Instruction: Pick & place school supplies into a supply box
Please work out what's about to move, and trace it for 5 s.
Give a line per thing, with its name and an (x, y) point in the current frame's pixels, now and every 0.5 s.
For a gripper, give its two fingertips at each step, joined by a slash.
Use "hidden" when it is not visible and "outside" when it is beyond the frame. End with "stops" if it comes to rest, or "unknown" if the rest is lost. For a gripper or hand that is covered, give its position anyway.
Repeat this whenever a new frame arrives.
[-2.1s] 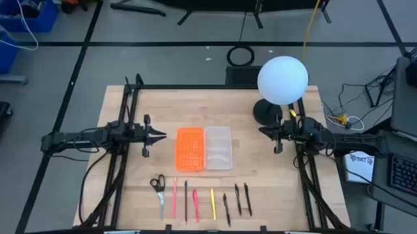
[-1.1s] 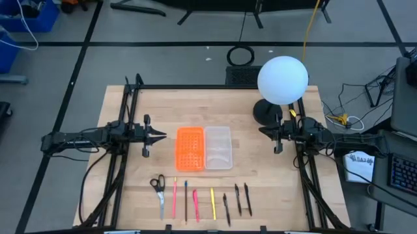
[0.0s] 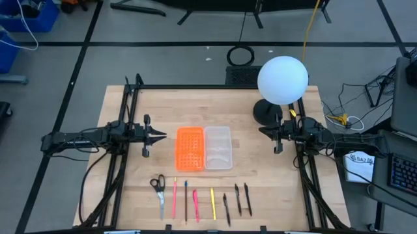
robot's left gripper: (167, 134)/(167, 137) (167, 134)/(167, 137) (167, 134)/(167, 137) (167, 134)/(167, 137) (167, 134)/(167, 137) (167, 133)/(167, 135) (166, 129)/(167, 130) (162, 126)/(163, 127) (155, 152)/(155, 152) (161, 181)/(161, 181) (158, 184)/(165, 184)

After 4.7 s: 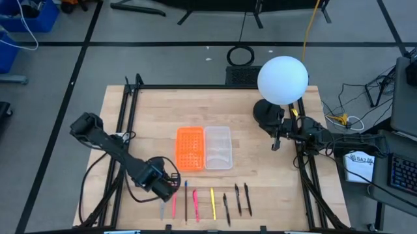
black-handled scissors: (159, 191) (159, 191) (159, 191) (159, 191) (160, 192) (161, 196) (172, 190) (201, 158) (212, 146) stops
robot's left gripper: (163, 181)/(164, 181) (157, 183)/(165, 182) (155, 182)/(163, 182) (155, 182)/(162, 182) (158, 183)/(163, 183) (157, 179)/(159, 179) (174, 169)/(175, 170) (209, 139)/(210, 139) (220, 131)/(221, 131) (215, 132)/(216, 132) (214, 132)/(215, 133)

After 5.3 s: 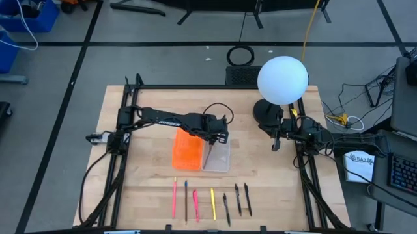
robot's left gripper: (213, 135)/(214, 136) (213, 136)/(216, 137) (215, 134)/(221, 137) (203, 122)/(203, 122) (188, 144)/(188, 144) (175, 147)/(175, 147) (171, 142)/(171, 142) (171, 141)/(171, 142) (169, 125)/(170, 127) (169, 122)/(170, 124) (169, 119)/(170, 122)
robot's right gripper: (258, 126)/(258, 126) (257, 127)/(257, 127) (257, 127)/(257, 127) (257, 128)/(257, 128) (257, 139)/(257, 139) (258, 139)/(258, 139) (259, 137)/(259, 137) (257, 134)/(257, 134) (247, 138)/(247, 138) (241, 189)/(241, 189) (248, 211)/(248, 211)

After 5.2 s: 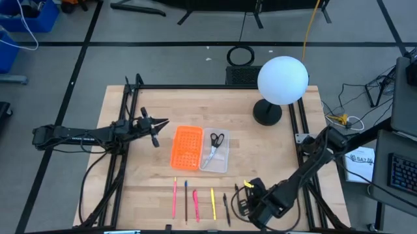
black pen: (248, 199) (248, 199) (248, 199) hidden hidden hidden hidden (208, 142) (207, 145) (216, 144) (218, 145)
robot's right gripper: (250, 203)/(250, 203) (249, 209)/(256, 205) (249, 209)/(256, 205) (247, 207)/(254, 204) (252, 203)/(258, 200) (254, 202)/(255, 201) (239, 185)/(240, 184) (206, 150)/(207, 149) (208, 151)/(209, 151) (216, 151)/(216, 151) (214, 152)/(218, 151)

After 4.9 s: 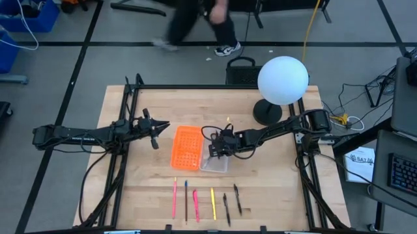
robot's left gripper: (170, 122)/(170, 124) (170, 122)/(170, 124) (170, 122)/(170, 124) (170, 124)/(171, 126) (170, 124)/(171, 126) (169, 124)/(169, 124) (159, 127)/(159, 127) (171, 156)/(172, 156) (172, 174)/(177, 176) (171, 175)/(179, 178) (173, 177)/(179, 180)
robot's right gripper: (215, 151)/(218, 151) (220, 141)/(223, 137) (246, 125)/(249, 120) (247, 137)/(247, 136) (253, 133)/(253, 133) (260, 138)/(260, 138) stops

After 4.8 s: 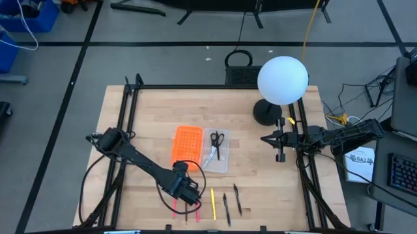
pink pencil: (175, 198) (175, 198) (175, 198) (186, 182) (197, 167) (207, 153) (209, 147) stops
robot's left gripper: (174, 177)/(180, 180) (171, 178)/(177, 181) (173, 177)/(177, 180) (177, 180)/(178, 181) (195, 166)/(195, 166) (214, 138)/(214, 138) (214, 133)/(215, 133) (213, 131)/(214, 131) (211, 132)/(212, 132) (211, 135)/(212, 135) (211, 132)/(215, 134)

